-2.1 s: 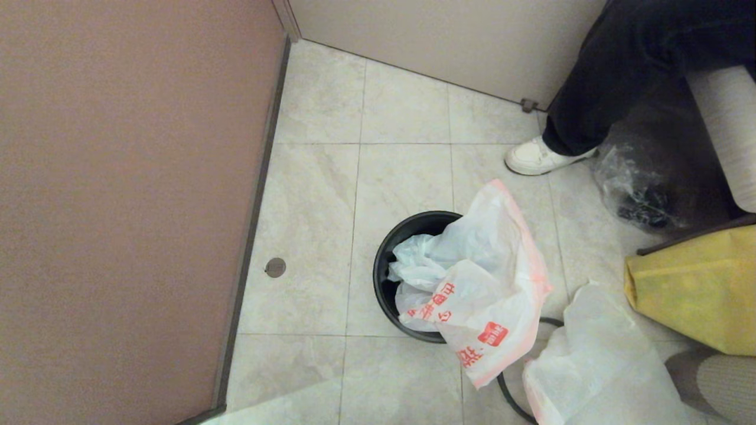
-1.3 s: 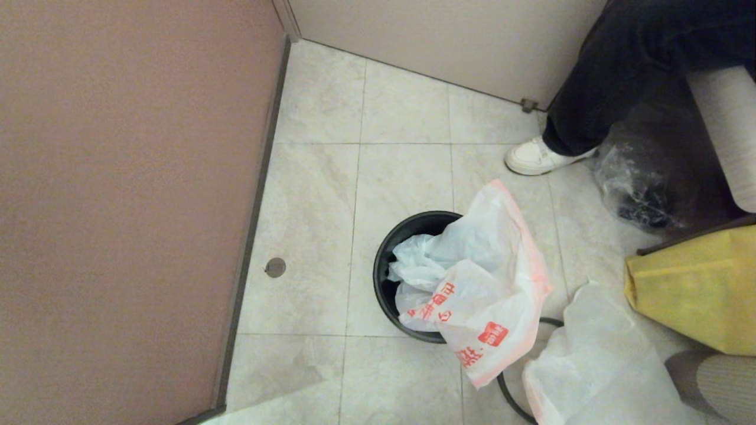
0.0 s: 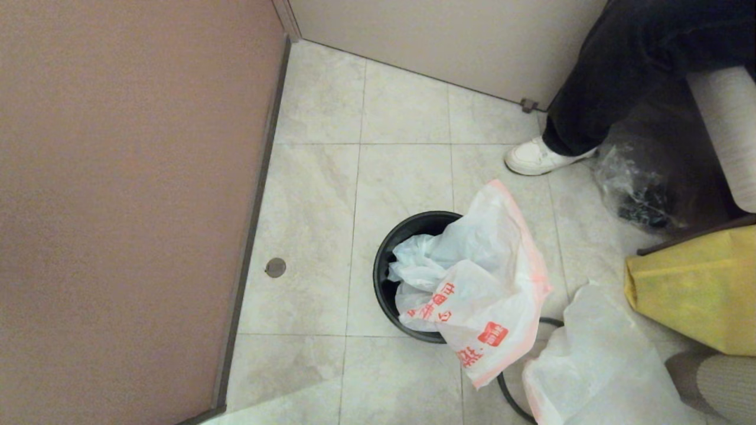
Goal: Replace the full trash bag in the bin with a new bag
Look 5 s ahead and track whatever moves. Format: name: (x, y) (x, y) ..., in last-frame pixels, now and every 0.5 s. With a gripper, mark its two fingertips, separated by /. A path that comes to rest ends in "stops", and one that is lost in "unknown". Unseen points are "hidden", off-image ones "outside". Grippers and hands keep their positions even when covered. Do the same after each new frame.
robot's left gripper: outside outside (172, 258)/(173, 259) (271, 293)/(272, 294) (315, 281)/(316, 282) (340, 283)/(341, 284) (346, 281)/(347, 281) (371, 274)/(373, 275) (412, 258)/(413, 258) (455, 257)/(456, 257) (488, 262)/(502, 269)

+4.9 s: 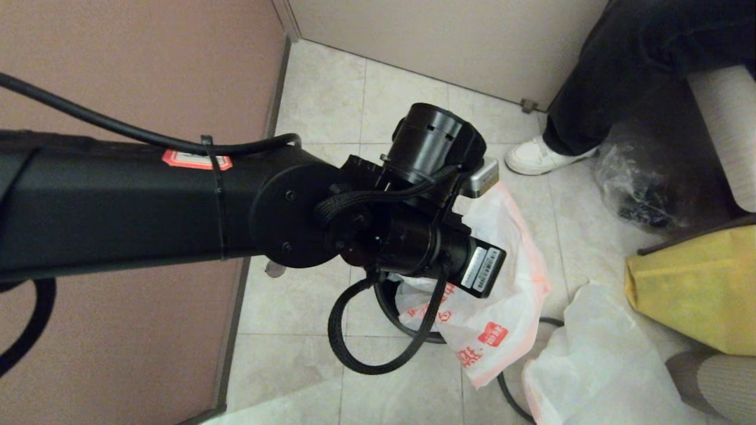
white plastic bag with red print: (475, 283) (475, 283) (475, 283) (474, 282) (473, 280) (470, 277) (456, 274) (445, 266) (442, 266) (443, 267) (440, 277)
beige door: (461, 41) (464, 44) (467, 47) (469, 52) (470, 54) (470, 55) (469, 53) (470, 55) (468, 61) (457, 69) (434, 75)
robot's left gripper: (483, 262)/(489, 265) (512, 270)/(556, 297) (502, 258)/(551, 293) (490, 248)/(523, 276) (496, 255)/(497, 255) (453, 246)/(454, 246) (392, 266)/(393, 267) (355, 258)/(355, 259) (363, 261)/(364, 262) (367, 263)/(367, 263) (358, 272)/(359, 272)
robot's right gripper: outside outside outside outside outside outside outside outside outside (614, 296)/(615, 296) (513, 286)/(537, 288)

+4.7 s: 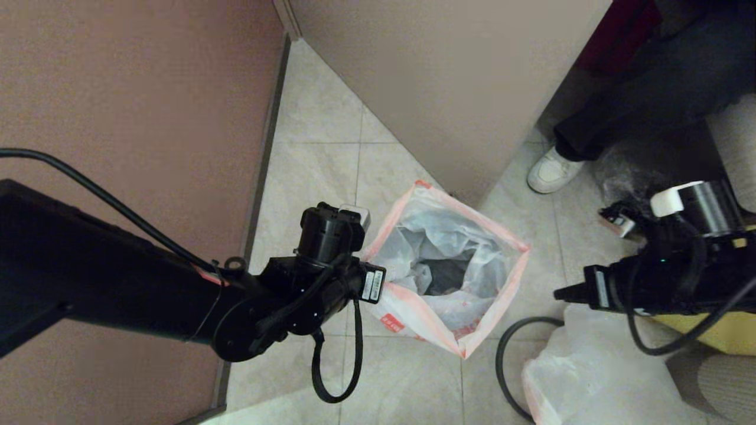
white plastic bag with red print: (444, 268) (437, 285) (430, 302) (423, 319) (411, 339) (404, 348) (398, 349) (395, 340) (395, 328) (398, 314) (400, 303)
round black trash bin: (438, 277) (431, 284) (424, 290) (416, 297) (404, 301) (396, 302) (395, 302) (395, 302) (395, 302) (399, 292) (403, 281)
beige door: (452, 72) (419, 78) (385, 85) (349, 91) (272, 92) (197, 105) (169, 122) (159, 127) stops
robot's left gripper: (365, 265)/(366, 265) (358, 270)/(359, 270) (351, 272)/(352, 272) (341, 314)/(341, 314) (327, 340)/(328, 340) (327, 362)/(327, 362) (310, 382)/(311, 382) (303, 368)/(304, 368) (314, 345)/(314, 345) (321, 321)/(322, 321) (318, 300)/(320, 300)
robot's right gripper: (557, 292)/(566, 294) (490, 280)/(522, 284) (500, 301)/(504, 301) (510, 329)/(511, 329) (506, 359)/(507, 359) (495, 371)/(496, 371) (500, 384)/(501, 384) (496, 388)/(497, 388) (485, 338)/(486, 338) (490, 319)/(490, 318) (484, 292)/(486, 292)

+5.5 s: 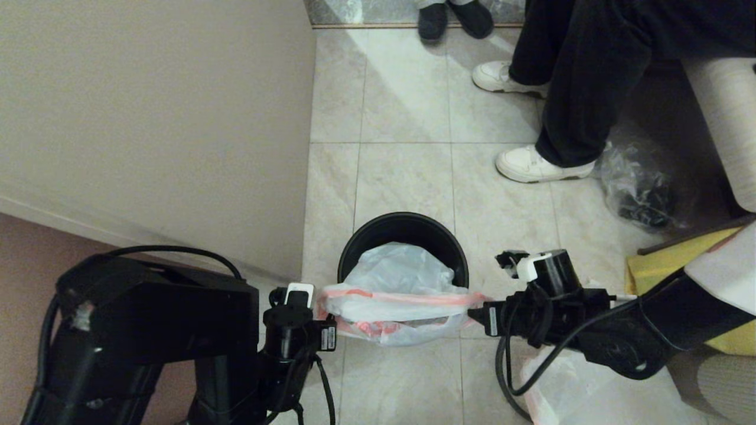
white plastic bag with red print: (400, 297) (402, 297) (403, 297) (404, 297) (406, 297) (408, 297) (409, 296) (412, 290) (414, 284) stops
round black trash bin: (404, 275) (404, 275) (404, 275) (404, 275) (404, 275) (404, 275) (405, 273) (408, 263) (411, 254) stops
robot's left gripper: (299, 312)/(332, 314) (293, 330)/(329, 334) (351, 336)/(352, 336) (398, 289)/(399, 289) (370, 338)/(393, 335) (349, 329)/(391, 315) (351, 330)/(386, 318) (367, 313)/(373, 311) (361, 283)/(366, 280) (361, 273)/(366, 271) (360, 275)/(365, 272)
robot's right gripper: (472, 311)/(502, 309) (480, 344)/(513, 337) (503, 334)/(504, 334) (502, 325)/(503, 325) (507, 318)/(508, 318) (504, 308)/(505, 308) (506, 296)/(507, 296) (492, 314)/(493, 314) (473, 318)/(474, 318) (477, 294)/(478, 294) (470, 323)/(471, 322)

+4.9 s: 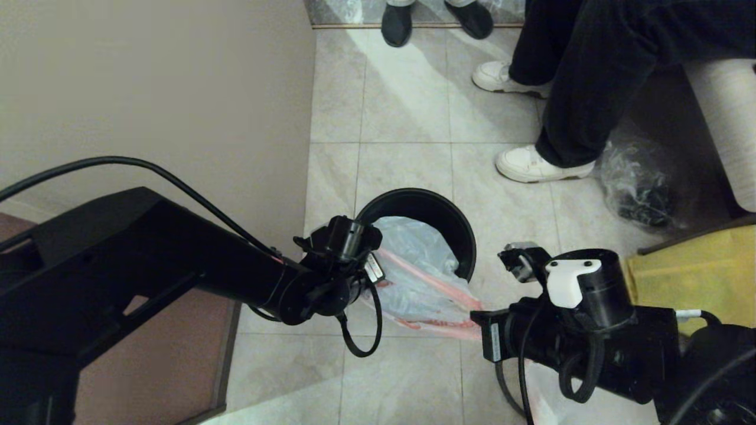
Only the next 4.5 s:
white plastic bag with red print: (417, 281) (417, 281) (416, 279) (421, 280) (428, 286) (434, 291) (439, 301) (443, 310) stops
round black trash bin: (412, 249) (412, 250) (414, 252) (418, 258) (424, 269) (430, 280) (437, 292) (443, 304) stops
robot's left gripper: (361, 275)/(366, 272) (360, 275)/(365, 272) (360, 278)/(365, 275) (367, 288)/(372, 285) (371, 300)/(376, 297) (376, 309)/(382, 307) (380, 318)/(386, 317) stops
robot's right gripper: (474, 313)/(475, 313) (466, 330)/(467, 329) (473, 289)/(474, 289) (480, 269)/(480, 269) (478, 247)/(479, 247) (481, 233)/(481, 234) (482, 230)/(483, 230) (482, 254)/(483, 254) (459, 280)/(481, 271) (445, 266)/(478, 243)

